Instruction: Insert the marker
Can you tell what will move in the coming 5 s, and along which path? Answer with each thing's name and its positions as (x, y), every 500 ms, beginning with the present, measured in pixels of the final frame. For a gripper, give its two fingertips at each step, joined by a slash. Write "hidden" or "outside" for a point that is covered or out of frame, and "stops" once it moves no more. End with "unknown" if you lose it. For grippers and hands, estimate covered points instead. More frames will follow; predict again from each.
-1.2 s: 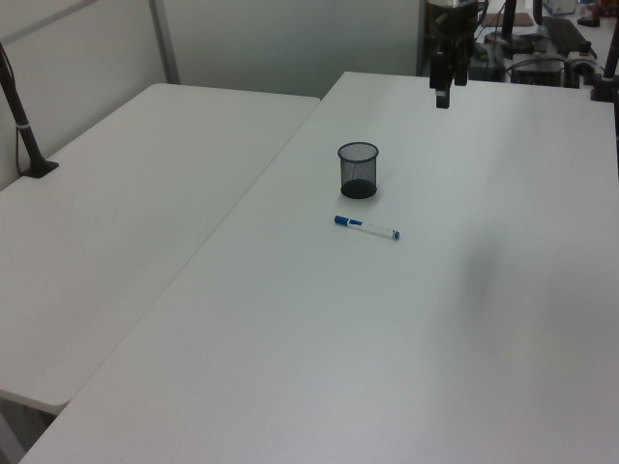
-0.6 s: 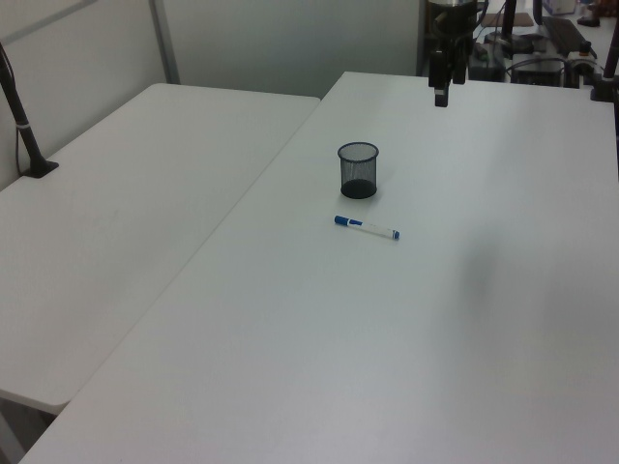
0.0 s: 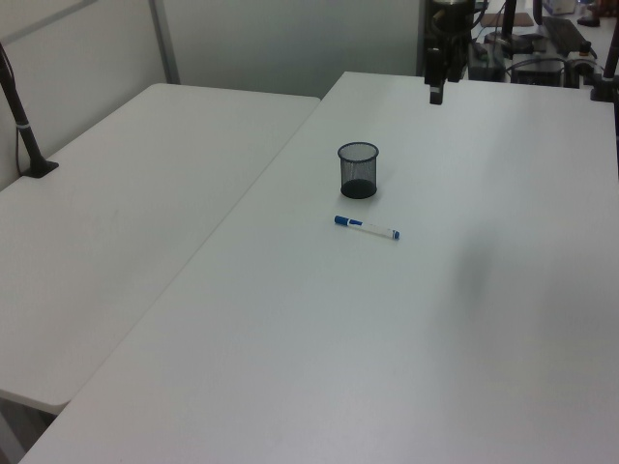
blue and white marker: (367, 228) (367, 228) (367, 228) (367, 228) (367, 228) (367, 227) (368, 226) (362, 212) (349, 141) (342, 111) (334, 125)
gripper: (454, 82)/(438, 103) (419, 99)/(403, 118) (386, 143)/(368, 162) (365, 178)/(346, 198) (356, 195)/(343, 210) (355, 208)/(344, 221) (352, 217)/(347, 223) (346, 210)/(342, 214) (334, 129)/(330, 133) (342, 88)/(336, 91) (339, 106)/(335, 109)

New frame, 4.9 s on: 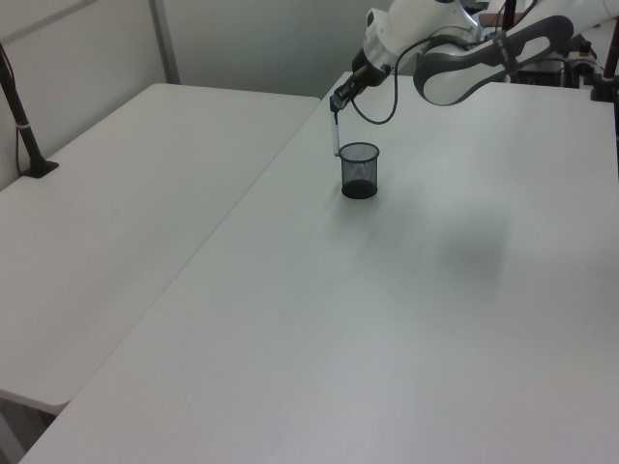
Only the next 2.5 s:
blue and white marker: (335, 127) (332, 115) (346, 104) (356, 139) (358, 166) (365, 161)
gripper: (339, 107)/(335, 110) (337, 96)/(332, 99) (351, 83)/(346, 86) (362, 112)/(353, 119) (375, 117)/(354, 140) (421, 105)/(405, 129)

